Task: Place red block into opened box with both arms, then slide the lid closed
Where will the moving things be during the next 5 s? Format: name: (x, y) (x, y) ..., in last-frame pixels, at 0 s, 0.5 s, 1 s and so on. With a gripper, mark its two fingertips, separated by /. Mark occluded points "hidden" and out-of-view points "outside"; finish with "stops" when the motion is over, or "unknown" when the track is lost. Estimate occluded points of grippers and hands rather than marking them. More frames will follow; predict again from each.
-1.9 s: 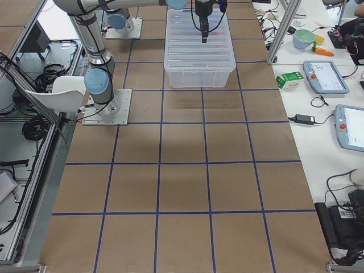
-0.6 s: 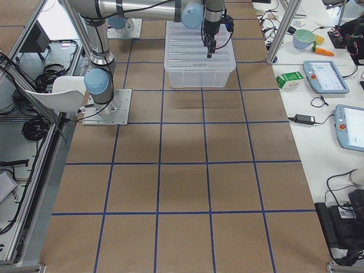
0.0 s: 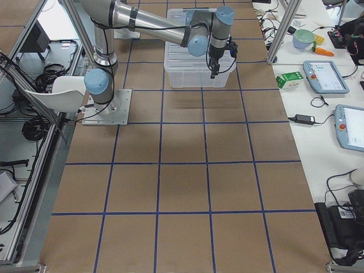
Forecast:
clear plastic box lid: (199, 39) (199, 39) (200, 42) (200, 49) (200, 56) (200, 59) (201, 62) stops
robot's left gripper: outside outside outside outside outside outside (199, 1)/(199, 7) (198, 10)/(198, 16) (198, 15)/(199, 20) (199, 18)/(199, 20) (204, 6)/(204, 8)
robot's right gripper: (211, 66)/(213, 77) (211, 69)/(212, 80) (212, 73)/(214, 84) (213, 79)/(216, 91) (215, 87)/(216, 100) (215, 92)/(216, 106) (214, 96)/(216, 110) (215, 97)/(216, 111) (217, 94)/(218, 108) (217, 77)/(218, 91) (213, 64)/(213, 78)

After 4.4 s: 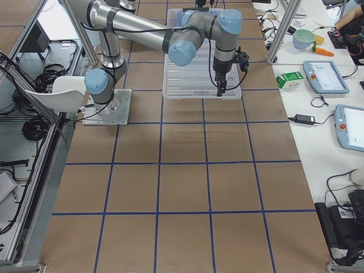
robot's left gripper: (199, 18)/(199, 20) (203, 9)/(203, 11) outside outside (198, 11)/(198, 14) (196, 23)/(196, 25) (197, 28)/(197, 31) (197, 33)/(198, 35) (198, 36)/(198, 39) stops
robot's right gripper: (217, 79)/(219, 94) (213, 65)/(214, 79) (213, 45)/(214, 58) (210, 35)/(211, 47) stops

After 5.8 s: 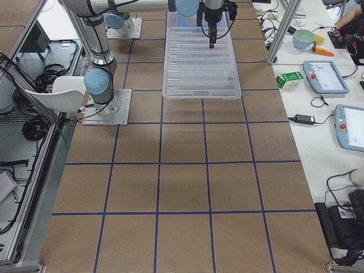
clear plastic box lid: (201, 63) (201, 63) (201, 63) (201, 63) (201, 63) (201, 62) (201, 60) (201, 57) (201, 50) (200, 42) (200, 39)
robot's left gripper: (198, 23)/(198, 30) (198, 3)/(198, 11) outside outside stops
robot's right gripper: (211, 36)/(212, 48) (211, 36)/(212, 48) (211, 36)/(212, 48) (214, 56)/(216, 69) (210, 91)/(212, 106) (205, 104)/(206, 119) (203, 100)/(205, 114) (206, 89)/(207, 103) (209, 79)/(209, 92) (210, 74)/(211, 86) (213, 73)/(214, 85)

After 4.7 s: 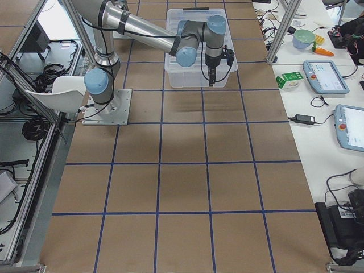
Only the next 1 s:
robot's right gripper: (210, 74)/(211, 86) (215, 69)/(216, 81) (211, 53)/(212, 65)

